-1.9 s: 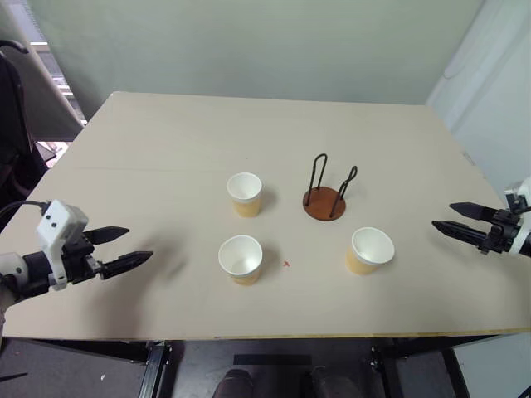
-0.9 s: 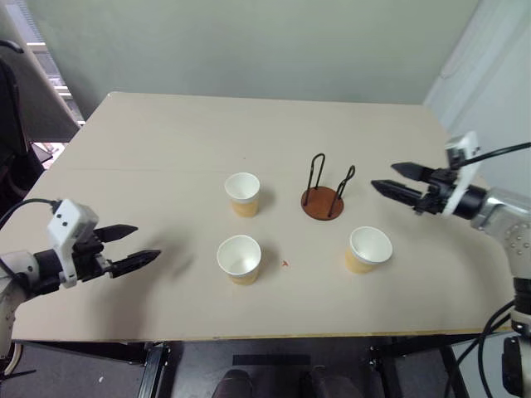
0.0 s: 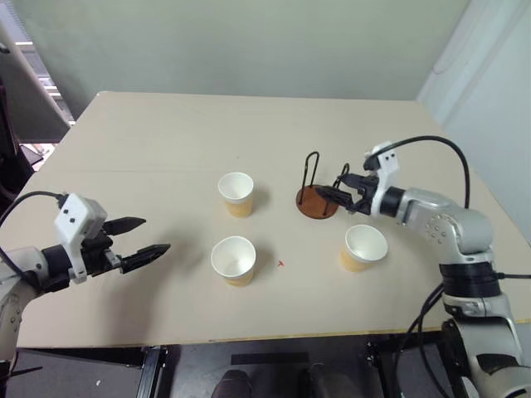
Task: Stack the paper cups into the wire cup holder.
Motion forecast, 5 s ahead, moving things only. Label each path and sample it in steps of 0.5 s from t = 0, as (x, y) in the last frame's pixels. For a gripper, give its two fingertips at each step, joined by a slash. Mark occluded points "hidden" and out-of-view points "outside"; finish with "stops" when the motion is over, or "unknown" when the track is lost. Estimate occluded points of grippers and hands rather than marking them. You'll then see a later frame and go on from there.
wire cup holder with wooden base: (320, 192) (319, 188) (307, 225) (298, 248) (291, 266) (282, 266) (283, 263) stops
white and tan paper cup: (364, 248) (368, 249) (368, 249) (368, 249) hidden (365, 250) (367, 250) (370, 250) (370, 250) (363, 235) (314, 205)
left gripper: (146, 221)/(171, 245) (143, 219)/(168, 244) (150, 217)/(174, 243) (182, 216)/(197, 253) (209, 227)/(214, 271) (214, 230)/(217, 275) (217, 230)/(219, 275) (225, 231)/(225, 275) stops
right gripper: (338, 177)/(315, 189) (331, 173)/(324, 177) (321, 211)/(316, 216) (308, 236)/(306, 242) (301, 256)/(299, 262) (292, 258)/(291, 268) (306, 252)/(304, 287) (358, 236)/(359, 280) (365, 247)/(367, 278) (370, 239)/(359, 255) (328, 208)/(313, 228)

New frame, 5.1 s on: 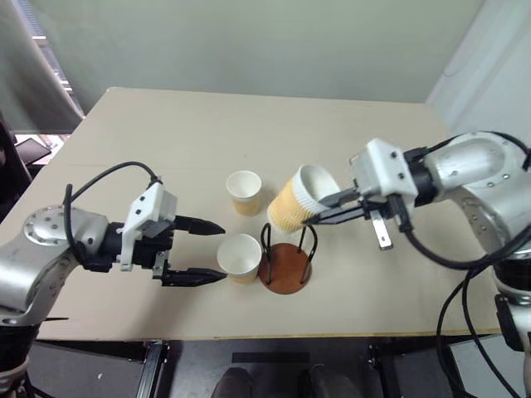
white and tan paper cup: (302, 198) (298, 222) (295, 230) (286, 251) (293, 251) (290, 250) (291, 251) stops
white and tan paper cup: (240, 259) (240, 259) (240, 259) (240, 259) (246, 258) (239, 257) (255, 243) (275, 226) (295, 209) (292, 226) (295, 233)
left gripper: (226, 232)/(227, 275) (220, 227)/(222, 272) (211, 220)/(215, 265) (212, 220)/(216, 265) (241, 245)/(232, 294) (246, 262)/(236, 290) (258, 253)/(255, 269) (275, 235)/(275, 250) (292, 217)/(295, 230) (291, 235)/(292, 245) (301, 238)/(291, 254)
right gripper: (318, 201)/(302, 222) (310, 226)/(299, 246) (305, 230)/(298, 250) (291, 229)/(301, 259) (368, 174)/(380, 227) (403, 173)/(412, 235) (407, 172)/(414, 237) (408, 169)/(414, 236) (408, 166)/(413, 234) (407, 174)/(408, 240) (407, 174)/(407, 241)

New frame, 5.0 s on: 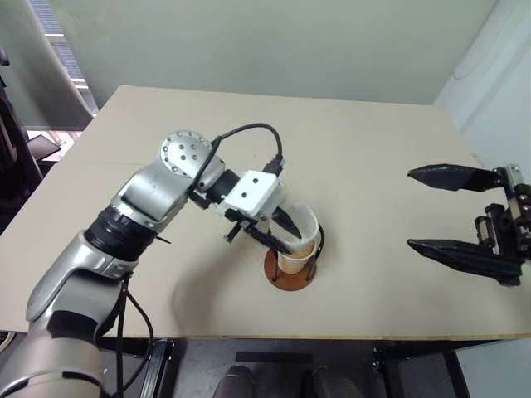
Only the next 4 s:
white and tan paper cup: (295, 233) (295, 239) (300, 241) (303, 241) (303, 241) (303, 241) (302, 240) (299, 239) (295, 240)
white and tan paper cup: hidden (254, 193) (258, 192) (252, 189) (259, 149) (304, 204) (300, 214) (298, 224) (295, 233)
left gripper: (301, 238)/(291, 254) (272, 181)/(269, 212) (258, 169)/(261, 198) (252, 189)/(257, 197) (251, 149)/(261, 161) (294, 207)/(299, 222) (291, 217)/(295, 231) (288, 208)/(283, 233) (278, 180)/(265, 225)
right gripper: (407, 174)/(407, 241) (406, 171)/(404, 234) (404, 171)/(402, 232) (407, 172)/(403, 233) (415, 187)/(411, 246) (421, 182)/(414, 239) (436, 180)/(428, 240) (435, 181)/(428, 239) (424, 184)/(418, 237)

